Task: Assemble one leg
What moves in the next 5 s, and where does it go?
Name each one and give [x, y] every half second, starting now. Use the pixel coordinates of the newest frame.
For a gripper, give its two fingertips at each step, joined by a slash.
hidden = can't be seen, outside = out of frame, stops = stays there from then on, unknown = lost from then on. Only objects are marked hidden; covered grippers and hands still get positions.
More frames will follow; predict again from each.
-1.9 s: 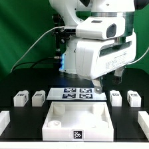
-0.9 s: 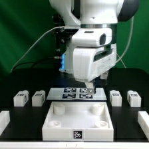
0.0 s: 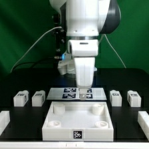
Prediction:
white square tabletop: [78, 121] [78, 121] [77, 120] [77, 120] [89, 123] [101, 126] [111, 129] [111, 130] stops
gripper: [82, 99]/[80, 92] [83, 112]/[83, 104] [83, 109]/[83, 107] [83, 108]/[83, 107] [90, 110]/[89, 110] [112, 115]/[112, 114] [112, 116]/[112, 115] [113, 119]/[111, 112] [114, 120]/[110, 111] [112, 117]/[110, 107] [119, 100]/[129, 94]

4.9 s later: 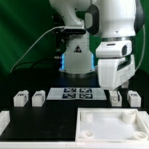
white table leg with tags: [134, 98] [134, 98] [134, 98] [134, 98] [134, 98] [134, 98] [134, 98] [134, 98] [135, 94] [134, 82] [133, 77]
gripper: [117, 102]/[124, 95] [119, 98]/[136, 94] [131, 93]/outside [128, 93]/outside [125, 94]/[146, 93] [128, 97]/[148, 96] [127, 98]/[147, 98] [133, 98]/[142, 98] [133, 98]/[142, 98] [131, 80]/[141, 79] [127, 71]/[138, 70]

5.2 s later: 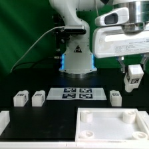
white table leg with tags: [133, 78] [148, 81] [145, 96] [141, 110] [141, 116] [142, 120] [142, 120] [140, 120] stops
gripper: [129, 73]/[140, 71] [144, 71]/outside [133, 82]/[146, 81] [133, 98]/[146, 96] [133, 105]/[146, 103] [135, 109]/[147, 108] [135, 109]/[148, 108] [127, 111]/outside [126, 111]/outside [126, 111]/outside [131, 98]/outside

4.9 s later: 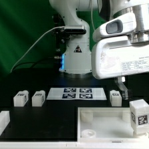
white table leg with tags: [140, 120] [140, 120] [140, 120] [145, 120] [142, 120] [143, 121] [143, 121] [143, 121] [144, 122] [144, 122] [142, 122]
gripper: [132, 97]/outside [124, 105]/outside [125, 117]/outside [134, 114]/[146, 112] [139, 113]/[140, 113] [136, 114]/[143, 113] [129, 111]/outside [134, 111]/outside [136, 111]/outside [138, 110]/outside [138, 109]/outside

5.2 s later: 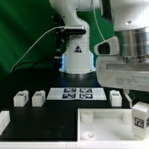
white table leg with tags: [142, 122] [145, 120] [142, 121] [140, 122] [141, 122] [141, 122] stops
gripper: [139, 108]/outside outside [145, 107]/outside [133, 111]/outside [130, 113]/outside [138, 112]/outside [137, 111]/[145, 115] [138, 111]/[145, 115] [130, 112]/outside [127, 116]/outside [134, 115]/outside

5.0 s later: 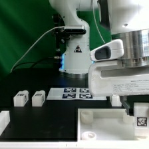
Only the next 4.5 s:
gripper: [134, 115]/outside [133, 113]/[141, 117] [135, 112]/[139, 117] [128, 110]/outside [125, 114]/outside [131, 115]/outside [136, 114]/[148, 117] [140, 114]/[143, 119] [136, 112]/outside [128, 113]/outside

